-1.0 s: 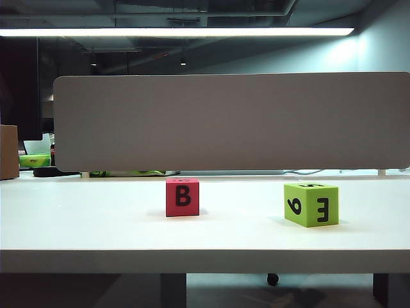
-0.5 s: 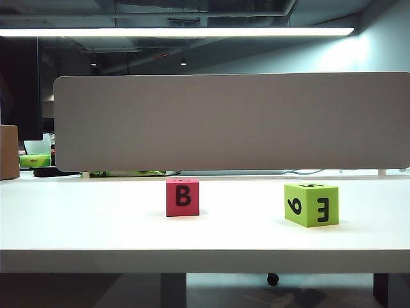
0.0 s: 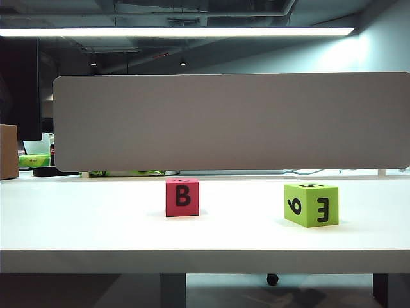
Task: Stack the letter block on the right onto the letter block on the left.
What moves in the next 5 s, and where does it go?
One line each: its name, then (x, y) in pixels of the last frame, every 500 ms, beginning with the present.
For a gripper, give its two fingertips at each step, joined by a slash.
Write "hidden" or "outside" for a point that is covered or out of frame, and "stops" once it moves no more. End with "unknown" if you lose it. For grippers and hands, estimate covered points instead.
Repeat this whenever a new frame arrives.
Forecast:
green letter block: (311, 205) (311, 205) (311, 205) (311, 205) (311, 205) (289, 187) (228, 139) (184, 149) (187, 162) (183, 164) (183, 164)
robot's left gripper: outside (31, 3)/(31, 2) outside outside outside outside outside outside outside stops
robot's right gripper: outside outside (288, 169)/(325, 168) (280, 177)/(317, 178) (282, 189)/(319, 187) (294, 202)/(317, 201) (213, 132)/(236, 136) (165, 148)/(190, 151) (171, 156)/(196, 158) (164, 155)/(206, 159) (171, 57)/(173, 58)

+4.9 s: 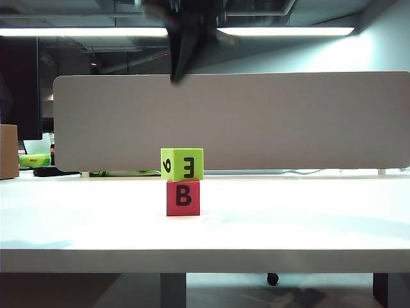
robot's right gripper: (173, 80)/(174, 81) (171, 3)/(172, 4) outside outside outside outside (359, 48)/(360, 49) (383, 86)/(385, 87) outside outside outside

